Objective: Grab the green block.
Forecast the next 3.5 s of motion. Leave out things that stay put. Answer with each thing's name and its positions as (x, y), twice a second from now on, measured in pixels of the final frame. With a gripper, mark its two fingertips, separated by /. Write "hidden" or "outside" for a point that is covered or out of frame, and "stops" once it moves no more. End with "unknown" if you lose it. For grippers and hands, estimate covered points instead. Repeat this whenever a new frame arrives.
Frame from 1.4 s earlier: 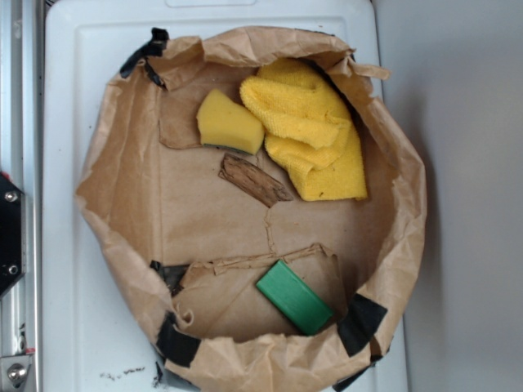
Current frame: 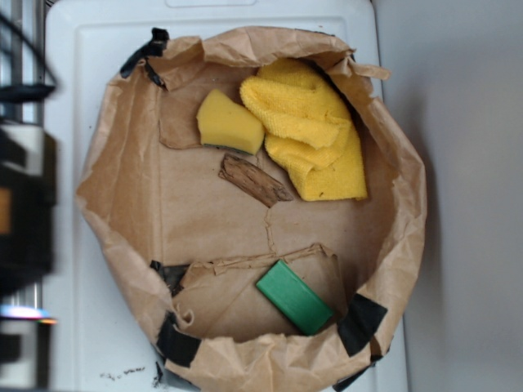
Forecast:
green block: (294, 297) (294, 297) (294, 297) (294, 297) (294, 297) (302, 294) (320, 283) (304, 201)
black robot gripper: outside outside (285, 286)/(315, 139) (259, 277)/(287, 149) (250, 299)/(275, 196) (273, 317)/(296, 236) (311, 308)/(324, 261) (280, 235)/(303, 173)

